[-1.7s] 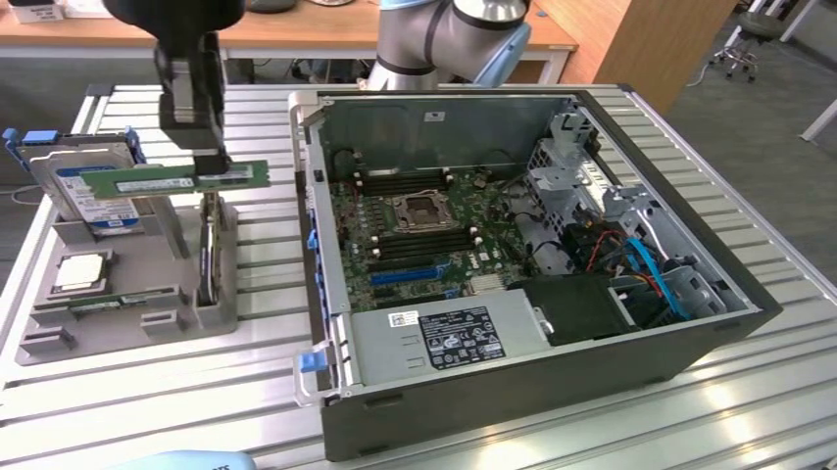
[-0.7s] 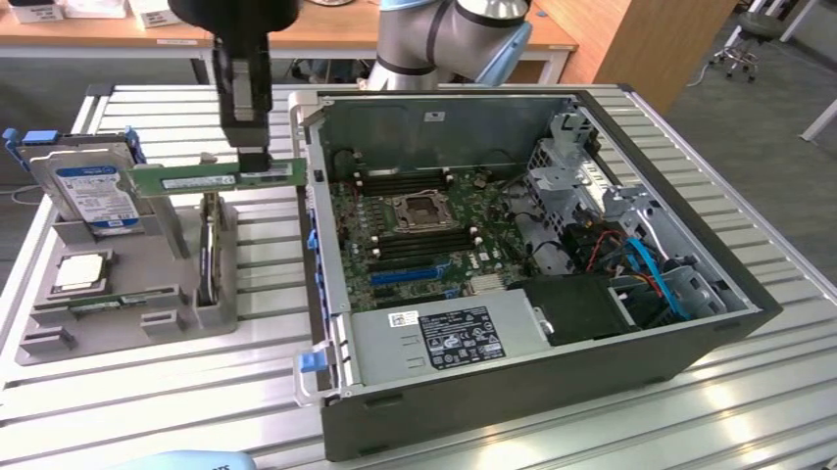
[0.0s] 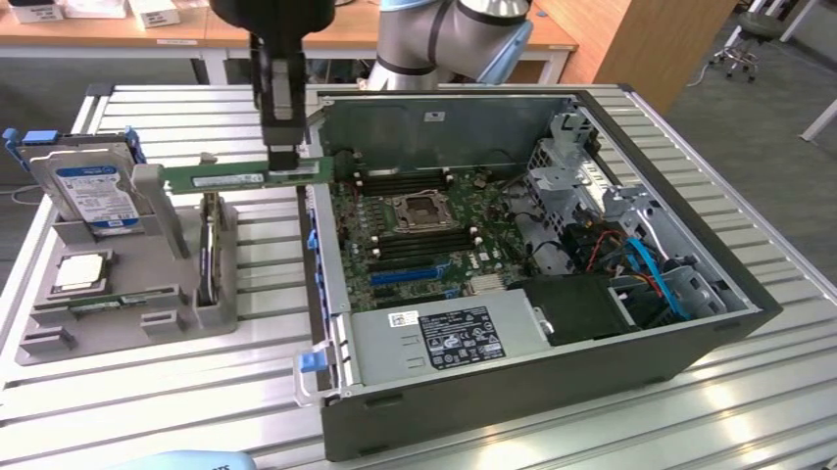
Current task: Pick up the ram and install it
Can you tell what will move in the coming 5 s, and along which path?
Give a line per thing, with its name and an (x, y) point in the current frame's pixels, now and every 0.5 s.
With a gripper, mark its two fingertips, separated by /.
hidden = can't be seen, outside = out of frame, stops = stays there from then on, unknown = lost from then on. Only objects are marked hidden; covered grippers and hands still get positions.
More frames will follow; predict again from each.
green RAM stick: (250, 175) (272, 173) (293, 172) (313, 171) (332, 170) (351, 169) (368, 168) (386, 166) (404, 165) (422, 165) (438, 164)
black robot gripper: (284, 170)/(284, 164) (304, 168)/(304, 163) (325, 167)/(325, 162) (345, 166)/(345, 161) (364, 165)/(364, 160) (383, 164)/(383, 159) (401, 163)/(400, 157) (418, 161)/(417, 156) (436, 160)/(435, 155) (454, 159)/(453, 154) (471, 159)/(470, 153)

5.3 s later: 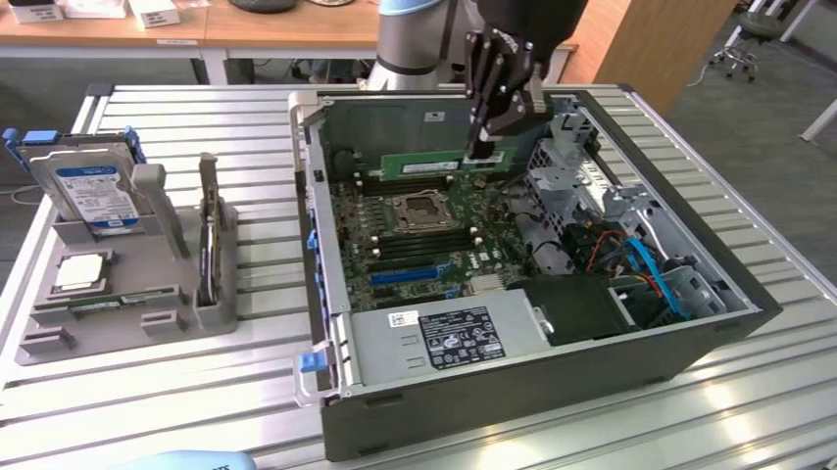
green RAM stick: (449, 163) (460, 162) (464, 162) (464, 162) (462, 160) (461, 157) (460, 154) (461, 154) (464, 154) (469, 153) (475, 153)
black robot gripper: (481, 158)/(480, 153) (492, 157)/(490, 152) (496, 157)/(494, 151) (496, 157)/(494, 151) (494, 154)/(492, 149) (492, 152)/(491, 146) (490, 149)/(489, 144) (491, 149)/(490, 144) (494, 149)/(493, 143) (499, 148)/(498, 143) (505, 148)/(504, 142)

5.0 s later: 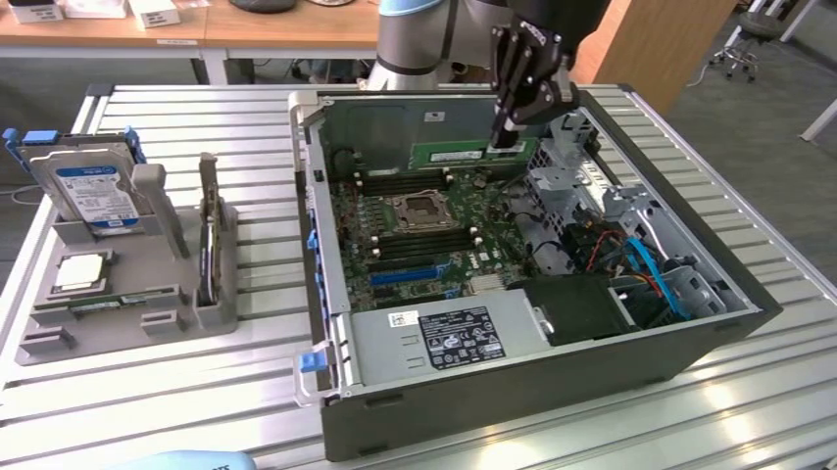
green RAM stick: (475, 153) (473, 151) (472, 150) (471, 149) (470, 147) (467, 142) stops
black robot gripper: (505, 148)/(504, 142) (503, 146)/(502, 141) (502, 145)/(501, 140) (501, 144)/(500, 139) (500, 142)/(498, 137) (497, 137)/(496, 132) stops

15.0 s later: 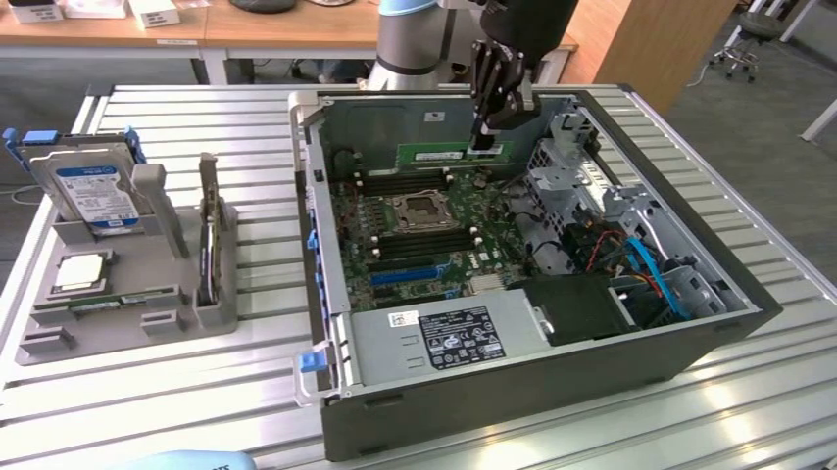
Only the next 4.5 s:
green RAM stick: (455, 154) (454, 157) (453, 160) (452, 163) (451, 167) stops
black robot gripper: (483, 150)/(481, 145) (481, 153)/(480, 148) (480, 156)/(479, 151) (479, 159)/(478, 154) (478, 163)/(476, 157) stops

